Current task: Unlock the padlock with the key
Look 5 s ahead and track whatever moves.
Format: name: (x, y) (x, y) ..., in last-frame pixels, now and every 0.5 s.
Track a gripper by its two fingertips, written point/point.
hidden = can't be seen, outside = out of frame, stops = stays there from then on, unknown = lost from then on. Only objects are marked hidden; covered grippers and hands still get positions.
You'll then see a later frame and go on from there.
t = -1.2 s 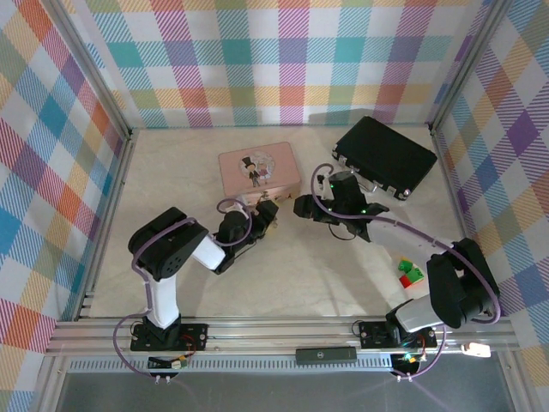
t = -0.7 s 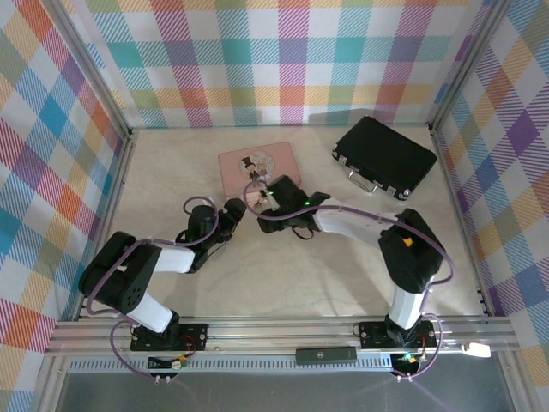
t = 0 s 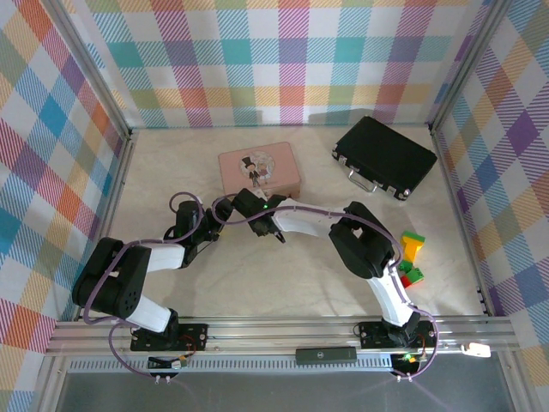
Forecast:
robot's left gripper: (223, 221)/(232, 204) (221, 219)/(231, 203) (223, 225)/(233, 208) (235, 223)/(242, 209) (253, 217)/(260, 207) (248, 213)/(257, 203) (234, 210)/(245, 198) (222, 214)/(234, 202) (216, 217)/(228, 205) stops
robot's right gripper: (264, 223)/(273, 218) (265, 224)/(273, 219) (271, 220)/(272, 219) (273, 218)/(273, 218) (273, 218)/(273, 218) (272, 216)/(280, 213) (263, 215)/(281, 215) (265, 211)/(279, 213) (268, 214)/(277, 215) (272, 212)/(280, 209) (263, 207)/(270, 202)

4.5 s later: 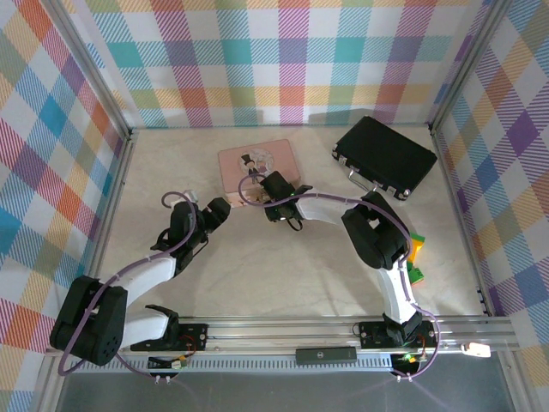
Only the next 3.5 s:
robot's left gripper: (211, 215)/(224, 203) (213, 216)/(225, 204) (213, 218)/(226, 207) (198, 223)/(218, 206) (191, 215)/(213, 197) (163, 206)/(190, 189) (154, 209)/(184, 199) (165, 208)/(195, 202)
robot's right gripper: (272, 212)/(280, 209) (263, 206)/(270, 202) (254, 205)/(260, 200) (277, 229)/(284, 225) (294, 251)/(301, 247) (297, 222)/(319, 216) (357, 197)/(380, 195) (367, 203)/(396, 205)

